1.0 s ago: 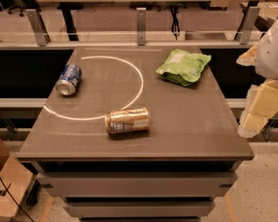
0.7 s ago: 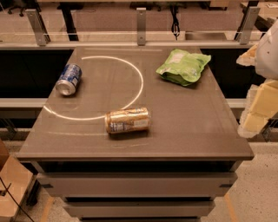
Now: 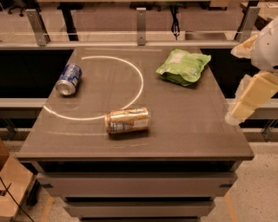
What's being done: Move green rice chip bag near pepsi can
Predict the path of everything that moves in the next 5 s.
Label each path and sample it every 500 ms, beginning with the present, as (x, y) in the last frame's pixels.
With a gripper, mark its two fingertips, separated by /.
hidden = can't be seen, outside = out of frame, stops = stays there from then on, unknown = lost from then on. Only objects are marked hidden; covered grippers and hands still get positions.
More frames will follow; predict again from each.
robot gripper: (230, 121)/(232, 52) (221, 115)/(227, 49) (213, 110)/(221, 47) (204, 103)/(215, 46) (192, 93)/(209, 48) (184, 84)/(206, 49) (182, 79)/(208, 47) (174, 77)/(201, 50) (166, 75)/(194, 54) stops

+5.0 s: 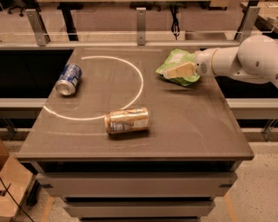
green rice chip bag: (183, 67) (183, 67) (183, 67) (179, 60) (169, 53) (159, 51) (146, 55) (128, 64) (114, 75) (108, 80) (106, 84)
robot gripper: (165, 74)/(195, 53) (167, 76)/(197, 55) (168, 77)/(198, 56) (169, 67)/(187, 55) (162, 56)/(173, 47) (154, 54)/(163, 44) (142, 58)/(151, 47) (126, 68)/(134, 56) (113, 79)/(122, 68) (105, 89)/(115, 71) (100, 102)/(115, 68)

